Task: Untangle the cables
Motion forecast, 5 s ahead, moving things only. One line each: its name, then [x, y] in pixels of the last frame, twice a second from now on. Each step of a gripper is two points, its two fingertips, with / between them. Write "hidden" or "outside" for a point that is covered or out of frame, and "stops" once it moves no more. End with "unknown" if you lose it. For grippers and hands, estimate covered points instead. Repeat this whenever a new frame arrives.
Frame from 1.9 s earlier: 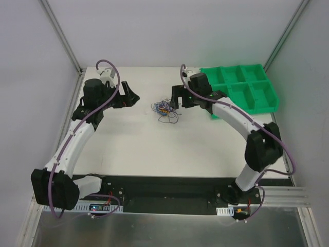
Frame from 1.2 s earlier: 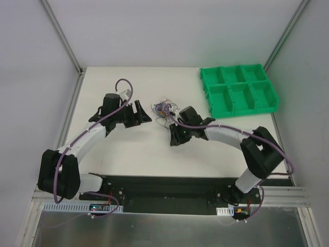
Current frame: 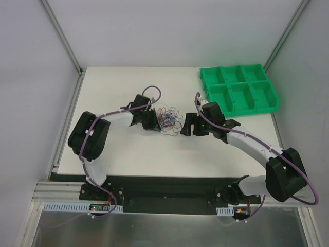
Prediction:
multicolored cable tangle: [167, 120] [168, 138] [167, 140] [167, 140] [165, 137] [163, 135] [159, 135] [157, 135] [157, 135] [157, 135] [155, 133]
white cable: [167, 118] [166, 139] [165, 142] [166, 141] [191, 112] [206, 110] [218, 119] [204, 131] [199, 140] stops
black cable: [171, 124] [172, 140] [172, 141] [172, 141] [176, 131] [167, 132] [165, 137] [165, 137] [165, 137] [165, 137] [174, 127]
black cable: [169, 119] [169, 135] [168, 137] [168, 137] [167, 134] [165, 133] [159, 132] [158, 132] [158, 132] [158, 132] [156, 130]
robot's left gripper: [161, 129]/[161, 129] [157, 139]/[167, 138] [161, 131]/[169, 130] [160, 134]/[172, 133] [157, 134]/[168, 132] [152, 134]/[163, 131] [143, 131]/[153, 127] [153, 126]/[165, 127] [152, 124]/[164, 126] [151, 130]/[163, 131] [150, 131]/[162, 130]
robot's right gripper: [181, 132]/[193, 132] [179, 136]/[188, 135] [174, 132]/[179, 132] [171, 129]/[171, 129] [203, 97]/[203, 97] [239, 95]/[239, 95] [266, 102]/[266, 102] [234, 120]/[235, 120] [194, 140]/[207, 138] [173, 138]/[180, 134] [182, 127]/[182, 127]

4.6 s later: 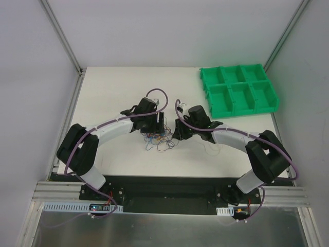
multicolored cable tangle: [157, 135] [154, 132] [151, 131] [146, 130] [143, 130] stops
black cable: [165, 137] [178, 124] [227, 116] [261, 115] [247, 107] [216, 100] [227, 83] [228, 80] [225, 87] [220, 98] [220, 102]
black cable: [158, 132] [156, 129] [153, 128] [149, 128] [145, 128] stops
robot's left gripper: [152, 131]/[164, 132] [149, 130]/[161, 129] [142, 130]/[154, 128] [138, 130]/[151, 127] [135, 125]/[149, 121] [145, 102]/[160, 103] [150, 106]/[163, 107] [150, 108]/[163, 109] [148, 108]/[161, 109] [148, 109]/[161, 110] [141, 111]/[155, 109]
robot's right gripper: [173, 136]/[176, 135] [197, 114]/[197, 114] [266, 96]/[266, 96] [284, 93]/[284, 93] [279, 85]/[279, 85] [235, 61]/[235, 61] [251, 40]/[251, 40] [241, 50]/[241, 50] [235, 56]/[235, 56] [223, 83]/[223, 83] [219, 90]/[230, 92]

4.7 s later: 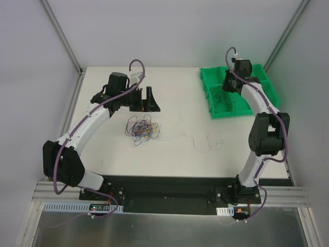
white cable: [198, 142] [198, 142] [198, 142] [198, 142] [192, 140] [178, 123] [187, 112] [199, 118] [196, 121] [191, 122] [191, 123]
black cable: [144, 128] [144, 128] [144, 128] [144, 128] [143, 129] [144, 133] [153, 134] [158, 134] stops
robot's left gripper: [147, 109]/[160, 109] [130, 121]/[145, 115] [136, 128]/[148, 123] [139, 127]/[149, 122] [141, 127]/[153, 119] [142, 131]/[153, 122] [140, 131]/[152, 122] [141, 116]/[152, 111] [165, 112]/[172, 114] [173, 111]/[175, 113] [174, 109]/[176, 111]
robot's right gripper: [223, 89]/[223, 89] [204, 91]/[217, 91] [166, 139]/[173, 133] [159, 143]/[163, 135] [160, 141]/[160, 141] [157, 108]/[157, 108] [186, 79]/[186, 79] [199, 94]/[199, 94] [193, 100]/[193, 100] [189, 104]/[189, 104] [189, 105]/[189, 105]

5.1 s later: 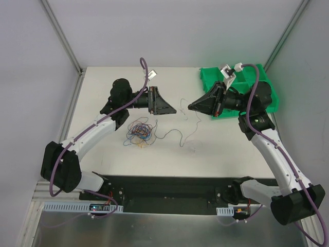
white cable: [191, 123] [190, 124] [190, 124] [195, 116] [223, 80] [243, 86] [247, 94] [246, 100] stops
robot's left gripper: [175, 108]/[176, 110] [178, 107]/[179, 108] [180, 109]/[180, 110] [176, 110]/[180, 112] [161, 114]/[170, 114] [160, 116]/[170, 115] [160, 116]/[170, 115] [159, 117]/[169, 116] [156, 119]/[167, 118] [140, 120]/[153, 117] [135, 127]/[146, 124]
robot's right gripper: [188, 106]/[188, 106] [187, 108]/[187, 108] [187, 108]/[187, 108] [188, 102]/[188, 102] [230, 43]/[230, 43] [263, 21]/[263, 21] [259, 46]/[259, 46] [246, 75]/[246, 75] [241, 93]/[243, 93] [242, 87]/[256, 90] [181, 105]/[193, 103]

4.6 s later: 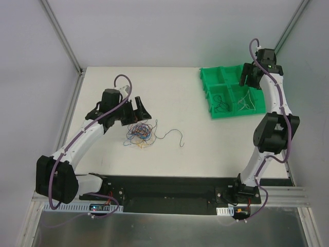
black cable: [158, 134] [158, 134] [159, 132] [161, 129] [188, 128] [222, 127] [242, 130] [218, 134] [197, 137] [192, 140] [193, 142]
robot's left gripper: [137, 121]/[151, 117] [136, 130]/[146, 127] [140, 132]/[150, 128] [138, 134]/[147, 130] [136, 134]/[146, 129] [135, 134]/[147, 129] [132, 129]/[146, 123] [139, 107]/[152, 105] [141, 110]/[154, 109] stops
robot's right gripper: [243, 86]/[257, 88] [168, 116]/[178, 114] [153, 121]/[159, 123] [161, 122]/[161, 122] [189, 91]/[189, 91] [232, 75]/[232, 75] [225, 89]/[225, 89] [204, 117]/[204, 117] [181, 122]/[188, 121] [178, 132]/[189, 125] [180, 139]/[188, 131]

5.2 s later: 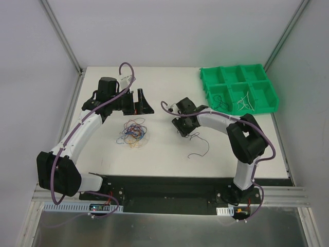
multicolored cable tangle: [134, 133] [134, 133] [134, 133] [134, 133] [134, 133] [134, 133] [134, 133] [134, 133] [134, 133] [134, 133] [149, 134]
black cable: [194, 142] [194, 142] [209, 89] [229, 60] [227, 76] [222, 91] [220, 99] [221, 102] stops
robot's left gripper: [141, 112]/[154, 111] [140, 112]/[153, 111] [141, 113]/[153, 112] [141, 113]/[153, 112] [142, 114]/[154, 113] [141, 115]/[153, 113] [137, 126]/[149, 121] [127, 131]/[140, 122] [124, 131]/[138, 121] [117, 132]/[133, 124] [144, 139]/[149, 137]
robot's right gripper: [182, 135]/[187, 132] [188, 125]/[188, 125] [218, 71]/[218, 71] [242, 30]/[242, 30] [238, 45]/[238, 45] [223, 82]/[223, 82] [218, 93]/[218, 93] [219, 97]/[219, 97] [216, 103]/[221, 103] [216, 91]/[229, 90] [165, 129]/[174, 127]

